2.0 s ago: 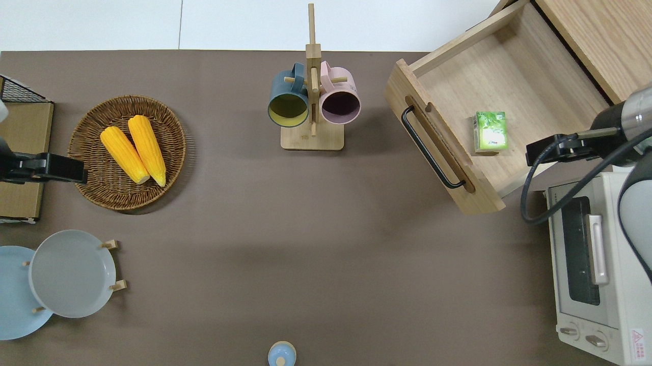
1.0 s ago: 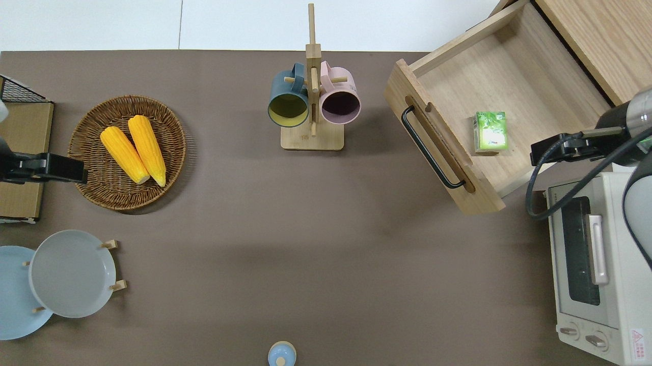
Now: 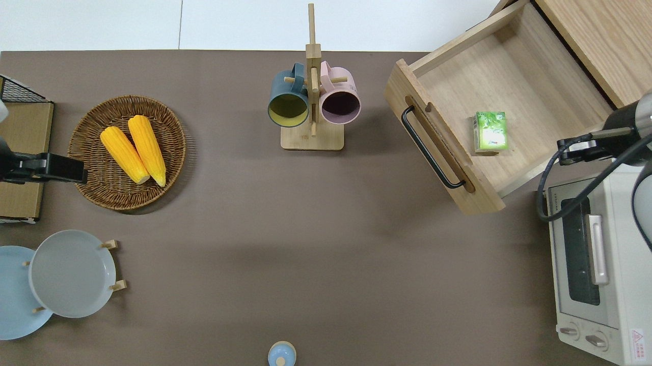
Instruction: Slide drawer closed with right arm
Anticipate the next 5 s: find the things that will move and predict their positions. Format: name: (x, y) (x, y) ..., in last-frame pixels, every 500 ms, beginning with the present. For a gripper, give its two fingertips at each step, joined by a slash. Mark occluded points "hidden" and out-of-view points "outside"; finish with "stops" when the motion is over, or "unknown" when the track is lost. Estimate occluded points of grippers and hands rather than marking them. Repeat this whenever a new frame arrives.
wooden drawer with black handle: (502, 106) (502, 106) (502, 106) (502, 106) (502, 106) (502, 106) (502, 106) (502, 106) (502, 106) (513, 99) (529, 89)
robot's right gripper: (562, 159)/(561, 159) (544, 158)/(544, 158) (492, 167)/(491, 167) (450, 177)/(449, 177) (404, 181)/(404, 180) (387, 180)/(387, 180) (383, 171)/(383, 171) (387, 162)/(387, 162) (389, 162)/(389, 162) (399, 149)/(399, 149) (418, 131)/(418, 130)

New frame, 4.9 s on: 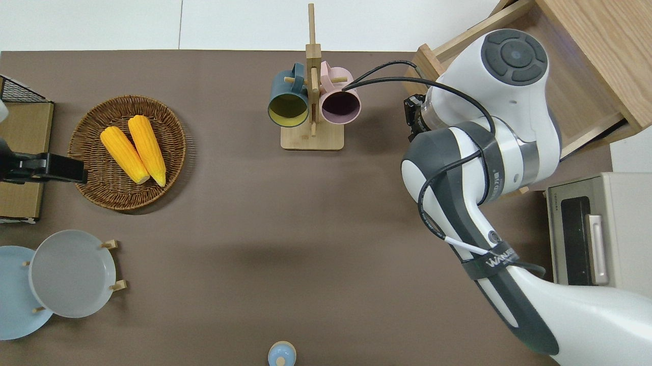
wooden drawer with black handle: (526, 91) (540, 82) (561, 69) (581, 57) (600, 46) (611, 39) (621, 33) stops
robot's right gripper: (415, 137)/(414, 137) (423, 124)/(423, 124) (444, 112)/(444, 111) (466, 106)/(465, 106) (487, 102)/(487, 101) (512, 99)/(512, 99) (512, 99)/(512, 99) (512, 100)/(511, 99) (505, 101)/(505, 101) (476, 119)/(476, 118) (490, 145)/(490, 145)

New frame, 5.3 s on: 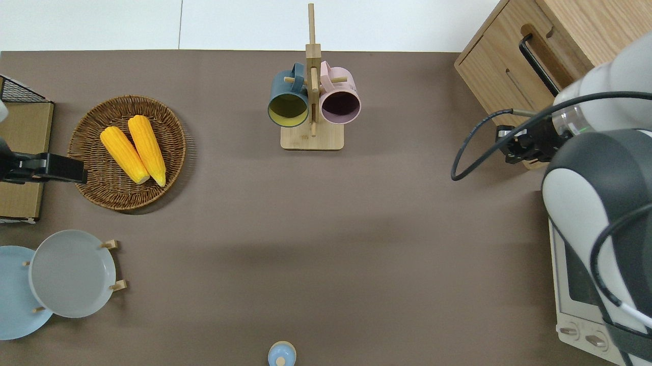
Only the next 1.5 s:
robot's right gripper: (510, 158)/(509, 158) (544, 175)/(544, 175) (564, 171)/(535, 173) (589, 164)/(536, 167)

